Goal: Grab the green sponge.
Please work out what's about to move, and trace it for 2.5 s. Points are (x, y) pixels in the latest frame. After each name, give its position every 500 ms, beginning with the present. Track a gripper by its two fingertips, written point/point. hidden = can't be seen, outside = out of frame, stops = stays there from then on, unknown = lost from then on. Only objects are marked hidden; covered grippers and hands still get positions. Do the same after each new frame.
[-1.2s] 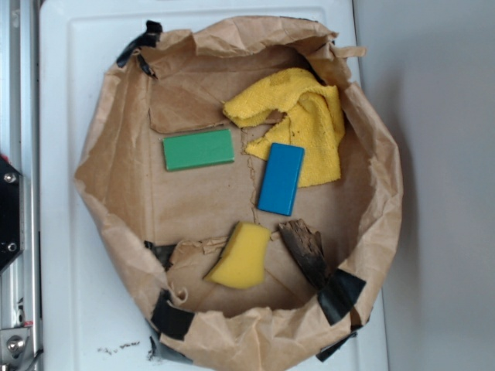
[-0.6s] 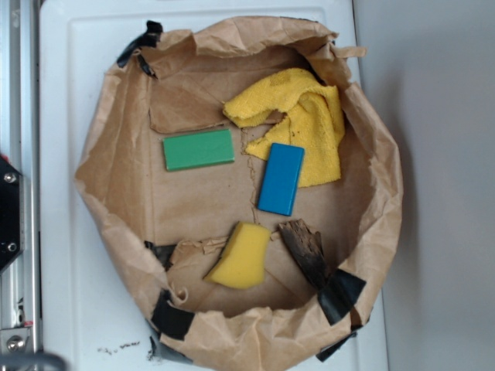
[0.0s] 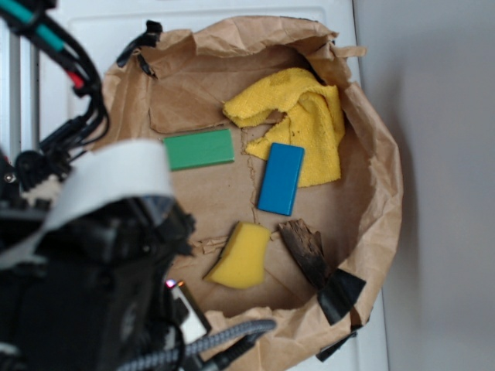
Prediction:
black robot gripper: (97, 213)/(176, 284) (110, 214)/(187, 284) (178, 224)/(241, 281) (219, 237)/(276, 284) (244, 251)/(298, 292) (261, 243)/(306, 290)

